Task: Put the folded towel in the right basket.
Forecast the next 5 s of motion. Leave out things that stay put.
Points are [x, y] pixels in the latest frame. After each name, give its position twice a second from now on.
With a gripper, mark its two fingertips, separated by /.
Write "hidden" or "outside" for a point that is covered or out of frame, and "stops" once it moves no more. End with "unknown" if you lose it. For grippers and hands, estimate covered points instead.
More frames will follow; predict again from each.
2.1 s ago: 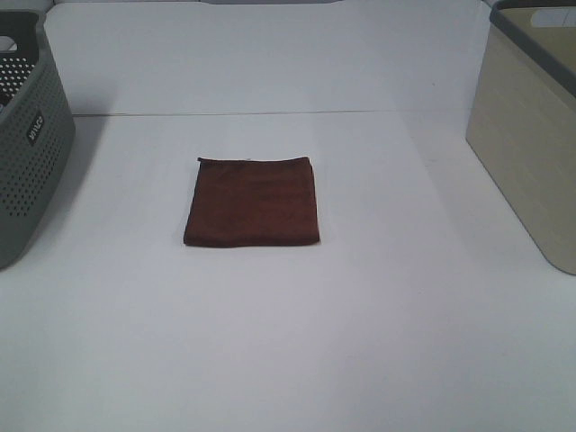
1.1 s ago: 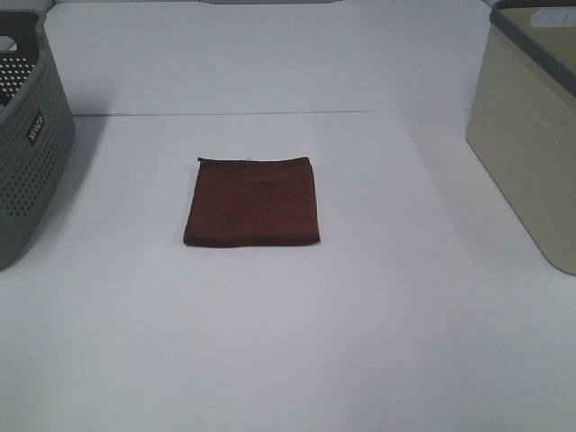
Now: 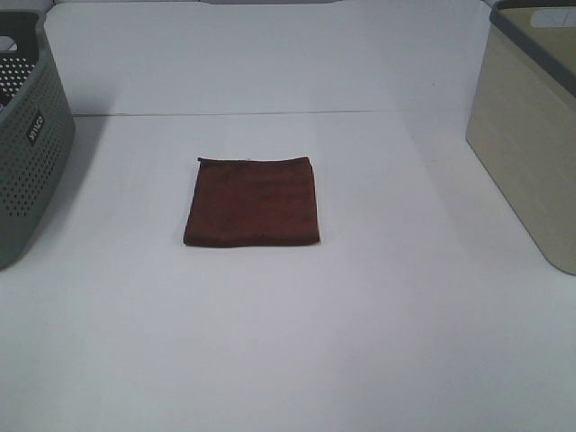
folded brown towel: [253, 203] [253, 203] [253, 203] [253, 203] [253, 203] [253, 203] [253, 203] [253, 203] [253, 203] [252, 203] [277, 189]
black robot gripper: outside outside outside outside outside outside [437, 114]/[496, 122] [337, 150]/[389, 160] [308, 172]/[354, 189] [285, 188]/[328, 203] [292, 173]/[325, 183]

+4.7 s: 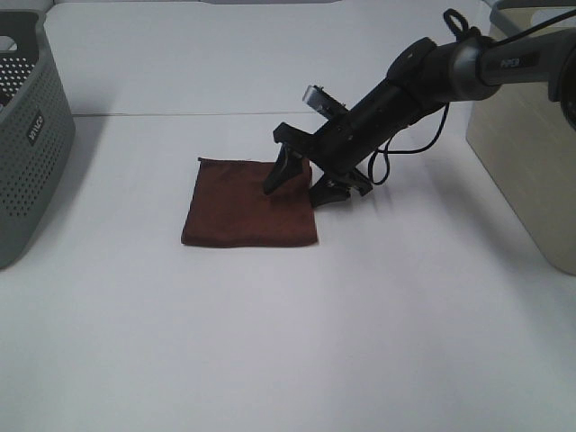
folded brown towel: [251, 203] [301, 176] [350, 148] [407, 116] [494, 64] [540, 59] [569, 61] hidden hidden hidden hidden
black robot gripper: [266, 193]/[309, 205] [314, 157]/[340, 163] [361, 121]/[370, 122] [419, 81]/[416, 77] [521, 25]/[518, 23] outside outside outside outside outside outside

